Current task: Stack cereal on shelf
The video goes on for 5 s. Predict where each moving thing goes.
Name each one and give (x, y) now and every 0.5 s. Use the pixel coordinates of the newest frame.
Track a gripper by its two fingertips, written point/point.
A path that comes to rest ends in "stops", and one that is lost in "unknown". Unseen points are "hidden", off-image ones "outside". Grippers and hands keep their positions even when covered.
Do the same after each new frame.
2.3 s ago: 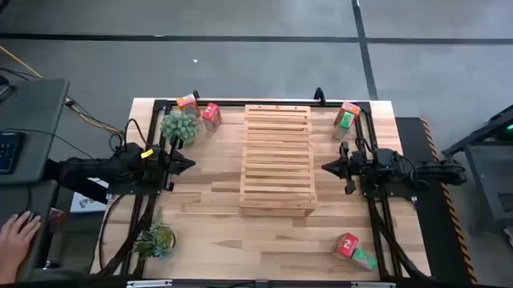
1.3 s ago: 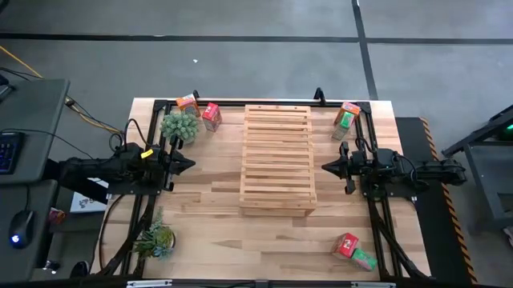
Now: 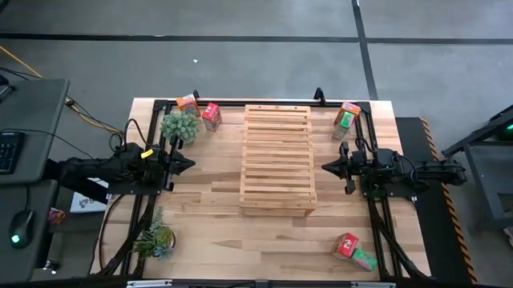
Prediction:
robot's right gripper: (322, 167)/(322, 167) (322, 167)/(322, 167) (322, 167)/(322, 167) (322, 167)/(322, 167) (344, 135)/(344, 135) (328, 119)/(332, 116) (340, 117)/(357, 120) (339, 119)/(355, 123) (339, 123)/(355, 128) (336, 124)/(351, 128) (338, 124)/(348, 127)

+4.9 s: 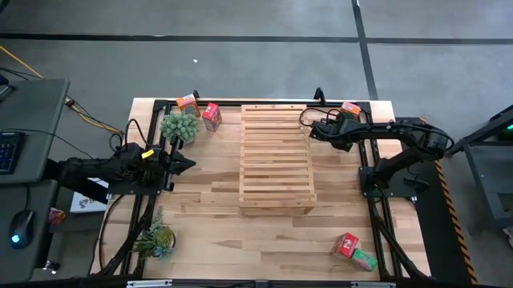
green cereal box: hidden (341, 122) (326, 112) (312, 107) (305, 109) (305, 109) (305, 109) (305, 109) (305, 109) hidden hidden
robot's right gripper: (337, 123)/(349, 127) (338, 126)/(344, 126) (327, 113)/(334, 112) (303, 107)/(310, 106) (302, 108)/(309, 108) (302, 109)/(309, 108) (301, 109)/(308, 108) (301, 109)/(308, 108) (299, 110)/(310, 109) (296, 107)/(310, 105) (294, 102)/(309, 99)

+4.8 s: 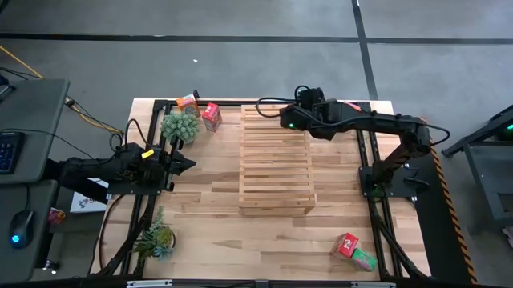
robot's right gripper: (295, 104)/(309, 101) (296, 101)/(311, 98) (299, 93)/(314, 89) (311, 157)/(319, 144) (355, 240)/(365, 229) (365, 262)/(377, 253) (362, 265)/(372, 257) (362, 263)/(370, 254) (362, 266)/(373, 253) (357, 265)/(369, 250) (364, 265)/(375, 249)

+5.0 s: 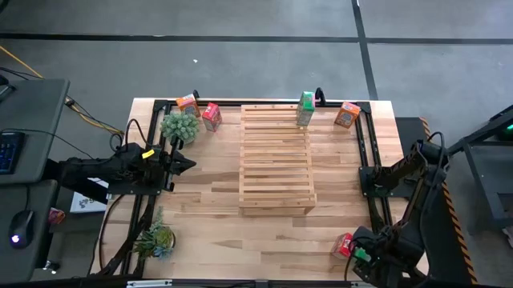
green cereal box: (362, 258) (362, 258) (360, 259) (358, 262) (337, 274) (310, 200) (283, 126) hidden hidden hidden hidden
robot's right gripper: (364, 265)/(375, 249) (362, 266)/(373, 250) (361, 268)/(371, 252) (364, 269)/(369, 261) (346, 274)/(348, 268) (297, 191)/(298, 184) (290, 136)/(296, 130) (290, 129)/(295, 125) (291, 125)/(297, 122) stops

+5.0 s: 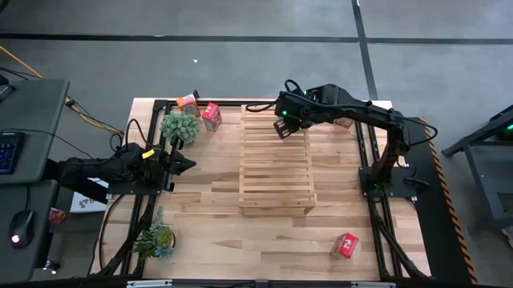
robot's right gripper: (291, 122)/(298, 118) (283, 120)/(295, 114) (283, 111)/(294, 104) (293, 141)/(297, 136) (291, 140)/(292, 139) (285, 126)/(285, 126) (283, 118)/(283, 118) (277, 114)/(277, 114) (286, 131)/(286, 131) (286, 120)/(286, 120) (284, 152)/(284, 152)

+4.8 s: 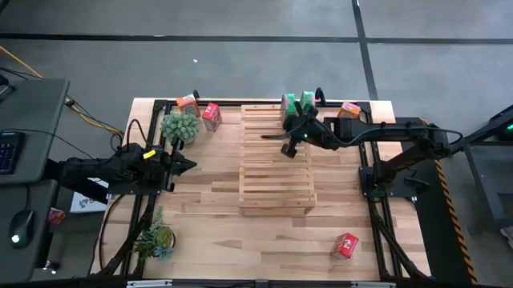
red cereal box: (212, 117) (212, 117) (212, 117) (212, 117) (212, 117) (212, 117) (212, 117) (213, 117) (217, 106) (237, 121) (277, 142)
robot's left gripper: (197, 165)/(197, 165) (197, 165)/(197, 165) (196, 163)/(196, 163) (194, 154)/(194, 154) (206, 108)/(215, 117) (205, 102)/(219, 109) (206, 108)/(219, 113) (208, 114)/(219, 118) (211, 105)/(217, 107) (230, 115)/(234, 120) (284, 138)/(286, 147)
robot's right gripper: (283, 127)/(283, 127) (300, 170)/(300, 170) (317, 167)/(317, 167) (317, 162)/(317, 162) (318, 153)/(318, 153) stops

